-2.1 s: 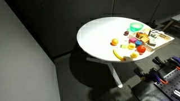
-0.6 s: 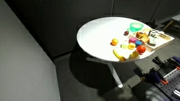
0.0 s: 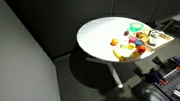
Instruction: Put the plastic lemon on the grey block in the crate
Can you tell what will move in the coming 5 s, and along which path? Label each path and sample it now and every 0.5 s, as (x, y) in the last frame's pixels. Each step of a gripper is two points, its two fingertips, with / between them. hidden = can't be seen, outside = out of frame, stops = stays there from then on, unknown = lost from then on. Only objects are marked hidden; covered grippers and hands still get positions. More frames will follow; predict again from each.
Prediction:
gripper: outside outside outside outside/(169, 35) (174, 32)/(162, 37) (169, 33)/(157, 37) (166, 32)/(155, 37) (166, 33)/(155, 37) (166, 33)/(155, 37) (166, 33)/(154, 38) (159, 36)/(148, 40)

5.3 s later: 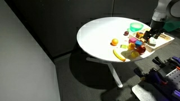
gripper: (155, 39)/(146, 43) (154, 44)/(146, 49) (152, 45)/(146, 51) (150, 46)/(145, 52) (149, 47)/(145, 53) (147, 45)/(143, 51) (144, 44)/(141, 50) (142, 45)/(139, 51) (142, 45)/(139, 51) (141, 46)/(138, 52) (140, 47)/(137, 53)

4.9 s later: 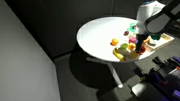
yellow plastic lemon: (135, 54) (135, 54) (135, 54) (135, 54) (135, 54) (135, 54) (135, 54) (134, 54) (133, 52) (132, 49) (134, 47)
gripper: (141, 46)/(138, 53) (140, 47)/(137, 53) (140, 47)/(137, 53) (140, 48)/(137, 54) (139, 49)/(136, 55) (136, 50)/(134, 56) (136, 52)/(134, 57) (135, 52)/(134, 57) (134, 51)/(132, 55) (133, 47)/(131, 51) (134, 45)/(132, 49)

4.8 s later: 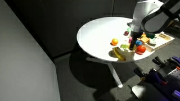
yellow plastic lemon: (132, 47) (136, 46) (140, 45) (143, 43) (145, 41) (149, 38) (155, 37) (158, 37) (156, 40) (155, 40) (154, 39)
gripper: (133, 45)/(131, 49) (138, 44)/(135, 48) (142, 43)/(139, 46) (145, 42)/(142, 45) (147, 39)/(143, 42) (150, 36)/(146, 39) (156, 36)/(152, 38) (160, 36)/(155, 39) (158, 39)/(153, 41) (155, 37)/(150, 39) (156, 36)/(149, 39)

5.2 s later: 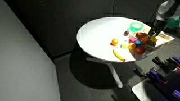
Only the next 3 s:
gripper: (156, 36)/(149, 39) (156, 36)/(149, 39) (156, 36)/(149, 39) (156, 36)/(149, 39) (156, 36)/(149, 39) (155, 33)/(148, 36) (154, 26)/(148, 29)

